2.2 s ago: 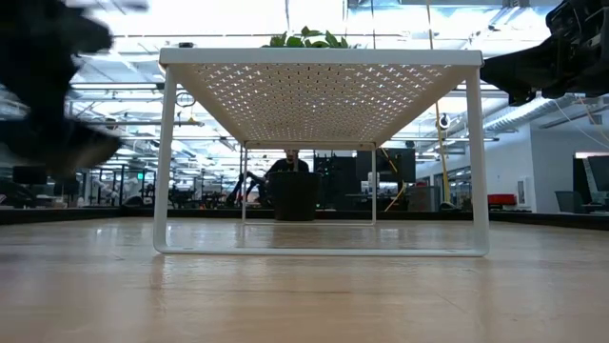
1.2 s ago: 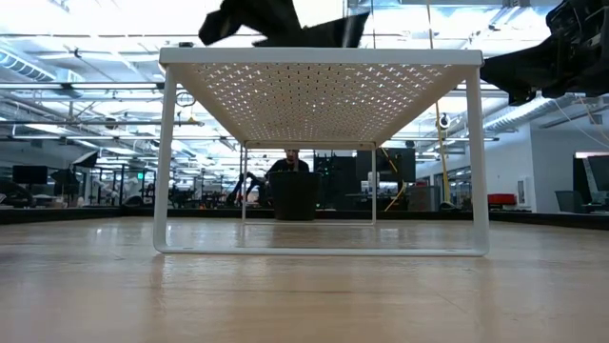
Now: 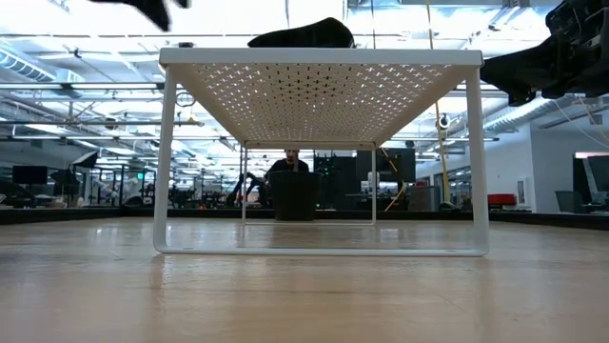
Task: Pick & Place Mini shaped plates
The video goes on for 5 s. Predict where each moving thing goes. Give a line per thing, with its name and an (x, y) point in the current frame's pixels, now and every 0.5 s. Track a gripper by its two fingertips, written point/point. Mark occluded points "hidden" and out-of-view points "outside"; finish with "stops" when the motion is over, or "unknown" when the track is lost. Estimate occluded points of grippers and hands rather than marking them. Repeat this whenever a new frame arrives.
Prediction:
black mini shaped plate: hidden hidden hidden hidden hidden (30, 126) hidden (290, 1) (322, 21) (324, 33) (324, 33)
robot's left gripper: (176, 31)/(189, 5) outside outside outside outside (80, 59)/(80, 59) outside (287, 1)/(287, 0) (295, 40)/(298, 37) (236, 21)/outside outside

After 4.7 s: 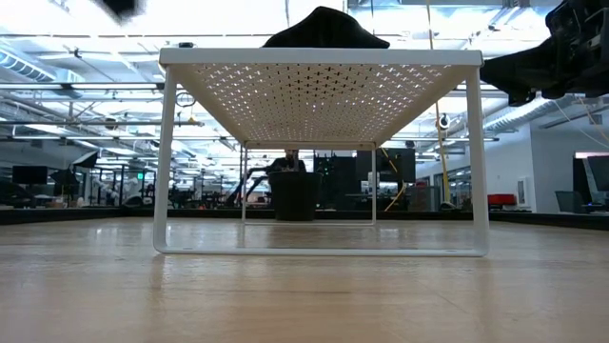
black mini shaped plate: hidden hidden hidden hidden hidden hidden (102, 93) hidden (297, 0) (312, 10) (324, 21)
robot's left gripper: (131, 29)/(142, 16) outside outside outside outside outside (11, 147)/(12, 147) outside outside outside (281, 1)/(280, 1)

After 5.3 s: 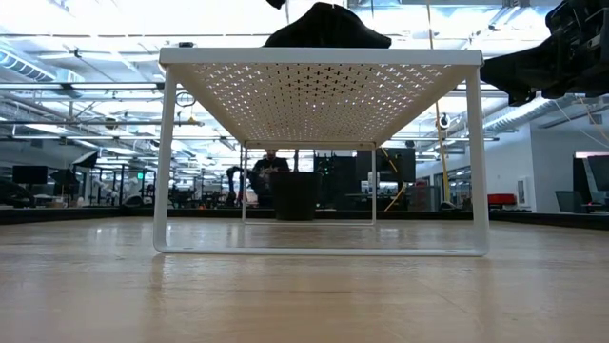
black mini shaped plate: hidden hidden hidden hidden hidden hidden hidden hidden hidden (309, 12) (318, 21)
robot's left gripper: (284, 2)/outside outside outside outside outside outside outside outside outside (283, 58)/(283, 58) (289, 57)/(291, 49)

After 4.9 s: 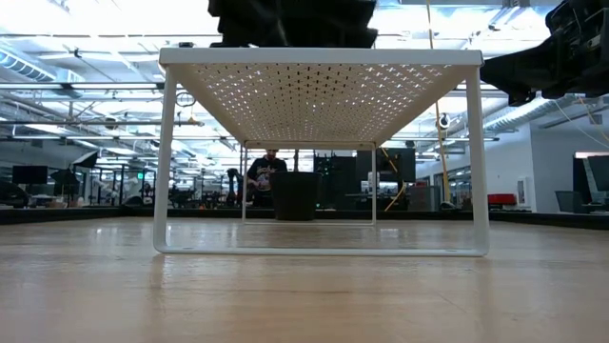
robot's left gripper: (290, 53)/(292, 49) (276, 9)/outside outside outside (134, 40)/(118, 26) (135, 55)/(120, 46) stops

